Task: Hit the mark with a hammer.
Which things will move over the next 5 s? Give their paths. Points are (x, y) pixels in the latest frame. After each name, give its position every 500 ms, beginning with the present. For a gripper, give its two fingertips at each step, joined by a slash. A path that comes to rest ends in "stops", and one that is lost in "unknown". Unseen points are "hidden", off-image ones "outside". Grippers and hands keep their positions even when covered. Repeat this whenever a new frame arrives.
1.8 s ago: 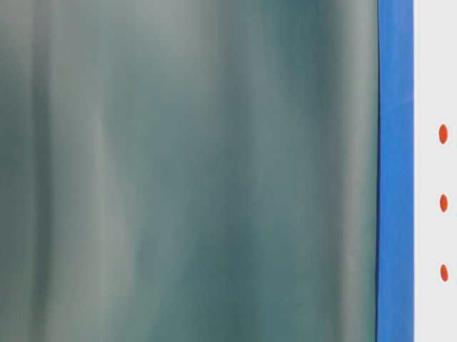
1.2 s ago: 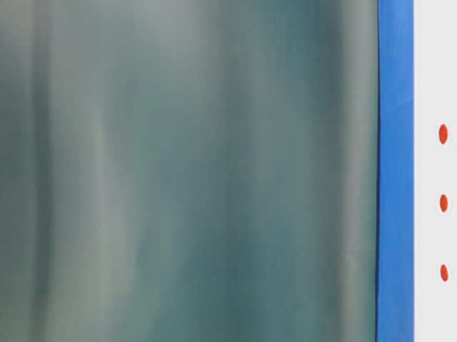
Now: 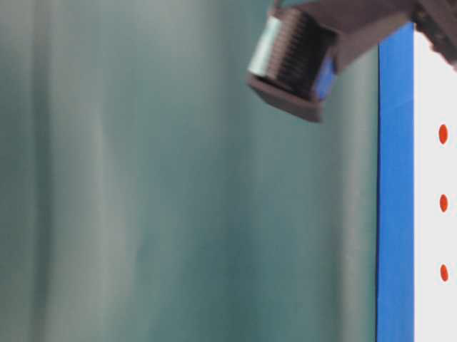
wooden mallet: hidden hidden hidden (418, 239) (359, 221) (308, 220) (254, 224) (243, 223) stops
robot's left gripper: outside outside outside outside outside outside outside outside outside outside (210, 335)/outside
robot's right gripper: outside outside outside (449, 179)/(444, 182) (373, 204)/(371, 202) (328, 204)/(325, 202) (268, 221)/(258, 221) (252, 219)/(240, 219) stops

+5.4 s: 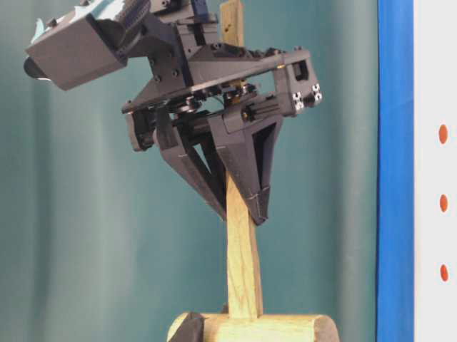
wooden mallet: (241, 220) (249, 220) (261, 222) (299, 224) (301, 220) (302, 217) (302, 217) (306, 208) (310, 198) (299, 171) (285, 142)
robot's left gripper: (212, 322)/(167, 339) (211, 325)/(183, 334) (211, 326)/(183, 335) (224, 328)/(213, 340) (227, 329)/outside (217, 326)/outside (218, 327)/outside (220, 327)/outside (206, 327)/outside outside outside
robot's right gripper: (253, 218)/(241, 218) (265, 215)/(254, 215) (294, 207)/(261, 210) (300, 192)/(255, 199) (294, 196)/(265, 196) (344, 235)/(311, 225) (335, 226)/(332, 225) (334, 226)/(331, 226) (335, 218)/(333, 217) (328, 119)/(326, 120) (307, 118)/(306, 118)

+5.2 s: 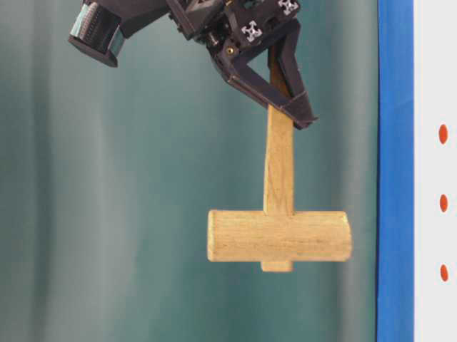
wooden mallet: (280, 132) (283, 164) (347, 180) (358, 164) (322, 119) (384, 112) (389, 83) (394, 55) (349, 47) (319, 58) (324, 118)
robot's right gripper: (303, 121)/(301, 120) (305, 149)/(304, 148) (396, 165)/(393, 164) (380, 154)/(378, 152) (332, 102)/(331, 101) (415, 88)/(413, 88) (329, 39)/(328, 40) (380, 15)/(378, 16) (398, 11)/(396, 12) (348, 15)/(347, 16) (351, 80)/(350, 80)

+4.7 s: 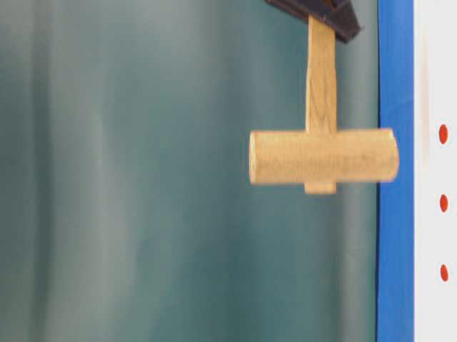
wooden mallet: (321, 64) (326, 153) (325, 198) (325, 198) (325, 198) (325, 198) (332, 201) (346, 206) (360, 211) (319, 226) (308, 233)
robot's left gripper: outside outside outside outside (248, 339)/outside (270, 288)/(275, 304) (272, 291)/(276, 300) (273, 291)/(277, 300) (290, 298)/(291, 306) (278, 321)/(246, 315) (274, 341)/(229, 332)
robot's right gripper: (349, 27)/(348, 28) (353, 125)/(352, 125) (351, 191)/(350, 190) (352, 191)/(350, 190) (352, 191)/(350, 190) (351, 191)/(350, 190) (352, 191)/(351, 190) (353, 190)/(352, 190) (350, 201)/(324, 192) (344, 197)/(308, 196) (363, 200)/(322, 198)

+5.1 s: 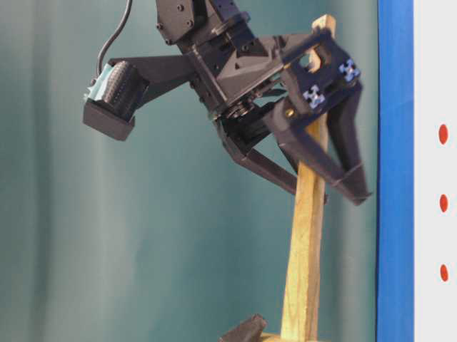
wooden mallet: (307, 234) (310, 234) (316, 208) (323, 186) (332, 173) (338, 164) hidden hidden hidden hidden hidden
robot's left gripper: (275, 341)/(230, 333) outside/(235, 336) outside/(219, 334) outside outside outside outside outside stops
robot's right gripper: (358, 203)/(323, 200) (345, 202)/(337, 201) (345, 201)/(337, 200) (337, 128)/(331, 129) (337, 103)/(332, 104) (380, 72)/(377, 76) outside outside outside outside outside

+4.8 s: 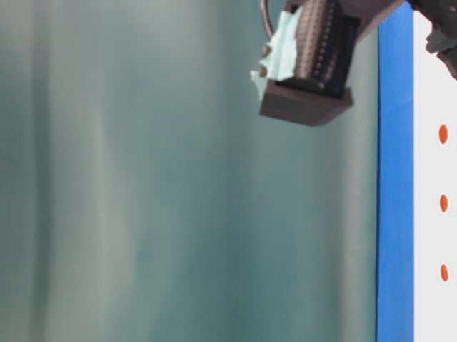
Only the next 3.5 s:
robot's right gripper: outside outside (383, 166)/(361, 160) (272, 101)/(278, 109) outside outside outside outside

